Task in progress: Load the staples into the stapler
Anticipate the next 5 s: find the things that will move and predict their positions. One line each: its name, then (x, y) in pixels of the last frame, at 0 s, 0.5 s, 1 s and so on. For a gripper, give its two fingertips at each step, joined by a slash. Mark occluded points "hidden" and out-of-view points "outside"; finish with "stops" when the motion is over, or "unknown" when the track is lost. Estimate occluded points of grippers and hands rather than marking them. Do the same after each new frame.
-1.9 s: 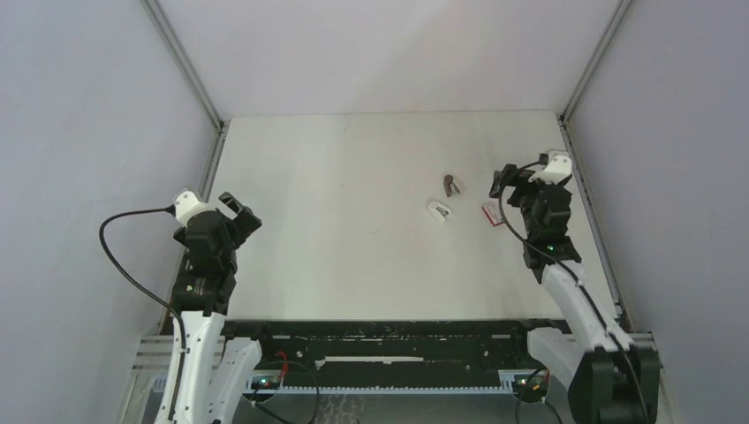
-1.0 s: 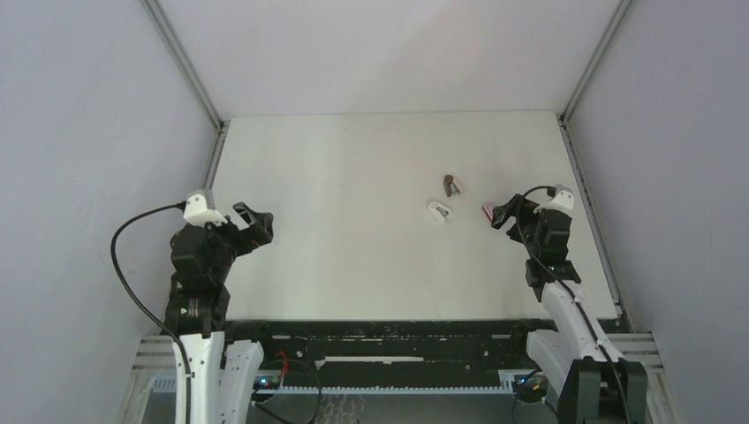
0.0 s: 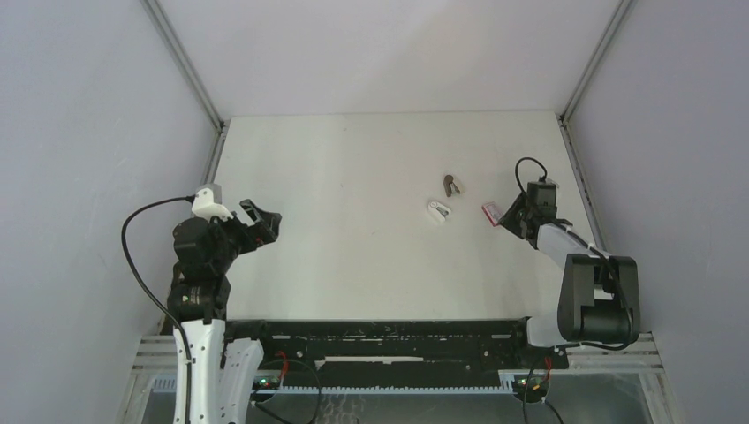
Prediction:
red and white staple box: (493, 213) (493, 212) (492, 212) (491, 210) (491, 207) (490, 204) (491, 201) (497, 199) stops
robot's right gripper: (503, 220)/(509, 224) (500, 221)/(504, 224) (500, 218)/(503, 220) (501, 218)/(503, 220) (500, 214)/(503, 216) (500, 211)/(503, 215) (499, 209)/(501, 210) (499, 214)/(500, 214) (498, 238)/(501, 241) (503, 192)/(525, 205) (497, 197)/(520, 206)

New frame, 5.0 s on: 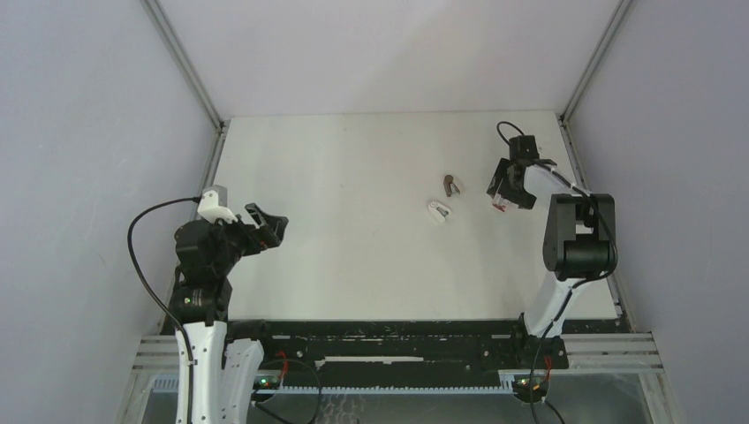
red and white staple box: (503, 199) (504, 200) (497, 193) (437, 209) hidden (401, 246) (404, 245) (404, 245) (404, 245) (405, 247) (407, 251)
robot's left gripper: (256, 225)/(285, 218) (256, 225)/(285, 218) (256, 225)/(285, 218) (256, 225)/(284, 218) (256, 225)/(285, 218) (257, 225)/(285, 218) (306, 225)/(333, 229) (379, 231)/(400, 247) (401, 233)/(418, 248) (400, 242)/(417, 259) (400, 249)/(410, 262)
robot's right gripper: (497, 197)/(520, 205) (498, 202)/(514, 209) (500, 201)/(509, 204) (434, 212)/(445, 209) (395, 268)/(411, 254) (406, 266)/(424, 253) (430, 236)/(451, 231) (435, 236)/(454, 235) stops

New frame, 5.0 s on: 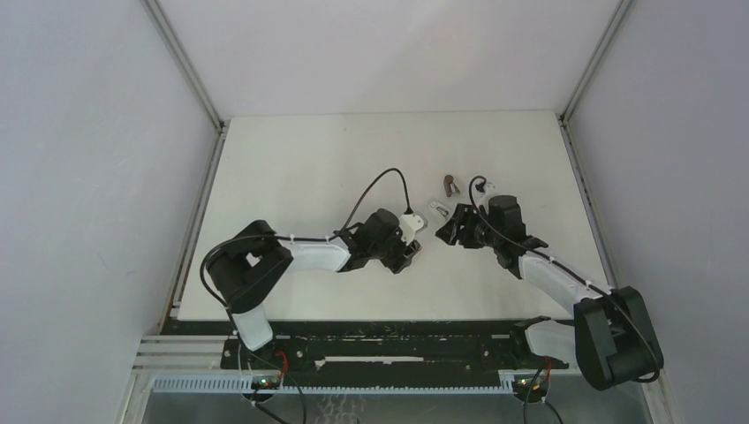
red and white staple box: (407, 251) (410, 254) (413, 258) (413, 258) (413, 258) (413, 258) (406, 261) (399, 264) (392, 264) stops
robot's left gripper: (400, 249)/(410, 262) (401, 253)/(410, 263) (405, 257)/(412, 267) (405, 257)/(412, 267) (406, 258)/(412, 267) (406, 257)/(412, 267) (401, 259)/(407, 269) (389, 262)/(396, 272) (371, 251)/(388, 271) (306, 206)/(334, 207) (283, 211)/(313, 213)
robot's right gripper: (438, 232)/(453, 234) (434, 245)/(440, 247) (429, 245)/(432, 246) (426, 245)/(428, 246) (423, 248)/(425, 249) (422, 251)/(422, 251) (430, 246)/(430, 246) (436, 243)/(436, 243) (440, 237)/(450, 240) (446, 213)/(462, 213) (442, 205)/(453, 204)

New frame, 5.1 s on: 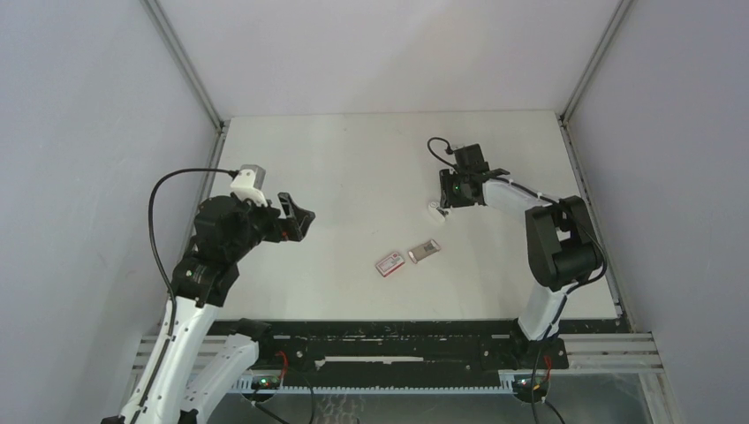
white mini stapler: (439, 211) (437, 208) (427, 210) (409, 263) (404, 277) (403, 285) (404, 286) (404, 286) (403, 285) (403, 285) (405, 269)
robot's left gripper: (282, 211)/(313, 213) (282, 211)/(313, 213) (329, 229)/(353, 242) (372, 250)/(388, 278) (400, 264)/(407, 296) (409, 278)/(411, 298) (412, 282)/(413, 288) (410, 282)/(411, 288) (410, 282)/(412, 289) (408, 283)/(410, 289) (388, 249)/(409, 272)
robot's right gripper: (442, 205)/(452, 203) (443, 209)/(446, 209) (434, 212)/(435, 212) (417, 270)/(417, 269) (413, 277)/(413, 277) (411, 282)/(412, 282) (413, 277)/(417, 277) (414, 284)/(421, 282) (411, 285)/(415, 284) (411, 289)/(411, 289) (416, 267)/(416, 267)

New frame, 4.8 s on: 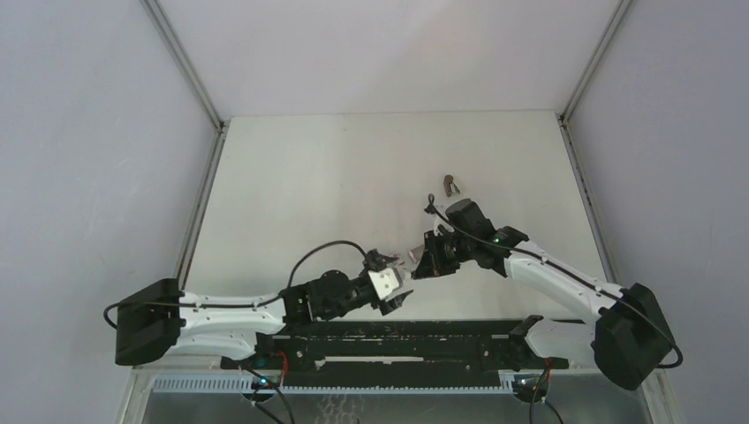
white mini stapler: (405, 273) (404, 262) (403, 258) (402, 255) (399, 254) (394, 253) (387, 244) (371, 222) (375, 216) (380, 213) (385, 211)
robot's left gripper: (398, 259)/(412, 287) (384, 248)/(406, 258) (387, 254)/(408, 260) (380, 249)/(399, 253) (353, 249)/(372, 250) (331, 232)/(352, 236) (343, 235)/(360, 237) (332, 237)/(352, 238) (328, 241)/(348, 241) (327, 243)/(347, 243) (318, 237)/(340, 238)
robot's right gripper: (415, 277)/(416, 277) (411, 263)/(412, 263) (412, 261)/(412, 261) (412, 260)/(413, 260) (416, 262)/(416, 262) (417, 264)/(417, 264) (404, 251)/(404, 251) (387, 225)/(387, 225) (392, 221)/(392, 222) (402, 219)/(408, 221) (432, 203)/(444, 204)

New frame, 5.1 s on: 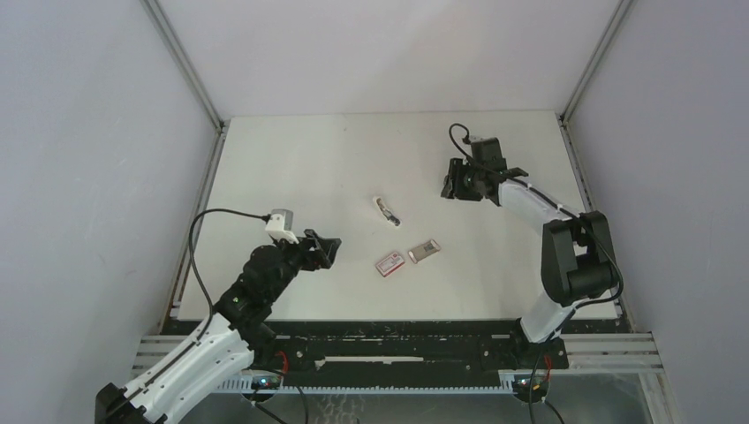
brown mini stapler: (452, 185) (452, 185) (452, 185) (452, 185) (450, 188) (426, 205) (421, 214) (419, 216) (416, 227) (409, 243) (396, 237)
robot's left gripper: (315, 238)/(338, 239) (315, 239)/(338, 239) (314, 239)/(337, 239) (313, 239)/(337, 239) (317, 240)/(340, 240) (390, 220)/(411, 229) (409, 222)/(427, 230) (410, 228)/(416, 231) (409, 235)/(409, 235) (400, 257)/(400, 257) (384, 257)/(384, 257)
robot's right gripper: (443, 194)/(455, 195) (458, 183)/(471, 182) (461, 189)/(471, 187) (460, 192)/(467, 189) (457, 194)/(459, 193) (435, 213)/(438, 212) (426, 226)/(429, 226) (425, 229)/(428, 228) (432, 233)/(435, 233) (434, 238)/(441, 237) (419, 233)/(437, 231)

